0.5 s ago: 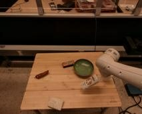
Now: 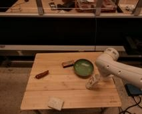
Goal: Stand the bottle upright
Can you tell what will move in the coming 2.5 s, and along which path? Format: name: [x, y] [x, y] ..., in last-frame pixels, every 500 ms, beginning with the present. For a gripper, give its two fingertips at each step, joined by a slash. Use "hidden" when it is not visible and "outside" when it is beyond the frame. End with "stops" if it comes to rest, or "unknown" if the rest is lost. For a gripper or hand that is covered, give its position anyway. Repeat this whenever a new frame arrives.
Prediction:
clear plastic bottle with white label: [94, 81] [94, 80] [96, 79] [96, 78] stops
robot's right gripper: [104, 78]/[100, 71] [103, 77]/[99, 71] [101, 77]/[97, 70] [102, 76]/[98, 70] [108, 75]/[104, 69] [111, 75]/[107, 65]

